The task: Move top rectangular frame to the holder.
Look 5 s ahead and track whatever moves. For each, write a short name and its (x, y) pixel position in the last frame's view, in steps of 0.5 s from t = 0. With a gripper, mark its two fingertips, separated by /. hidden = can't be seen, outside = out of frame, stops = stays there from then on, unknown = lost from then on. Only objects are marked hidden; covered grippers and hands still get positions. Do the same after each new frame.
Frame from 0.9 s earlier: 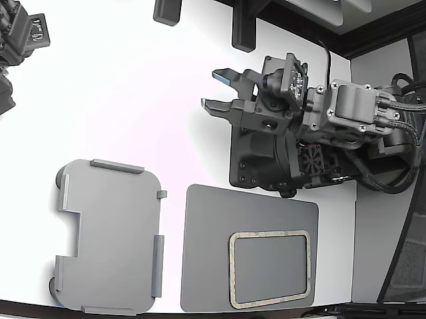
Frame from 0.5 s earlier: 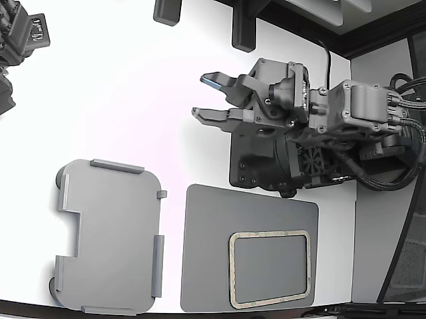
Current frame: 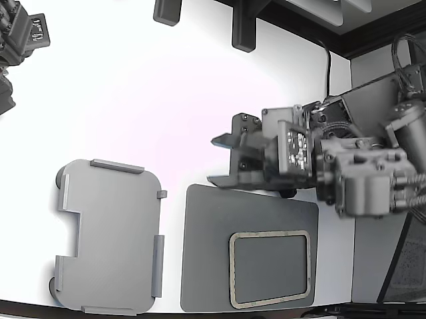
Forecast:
tan rectangular frame: (271, 269) (271, 269) (271, 269) (271, 269) (271, 269) (272, 269) (248, 288) (165, 280) (133, 250) (118, 236) (115, 237)
right gripper: (212, 141)/(207, 179) (242, 209)/(241, 240) (260, 229)/(260, 252) (258, 227)/(258, 247) (254, 229)/(254, 244) (254, 231)/(254, 236) (244, 245)/(242, 251) (193, 242)/(193, 249) (168, 215)/(168, 221) (154, 204)/(154, 210) (151, 206)/(151, 212)

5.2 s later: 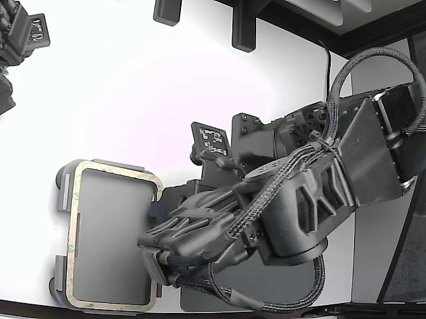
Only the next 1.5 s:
right gripper: (150, 207)/(150, 213) (174, 151)/(170, 167) (198, 96)/(190, 120) (212, 63)/(202, 92)

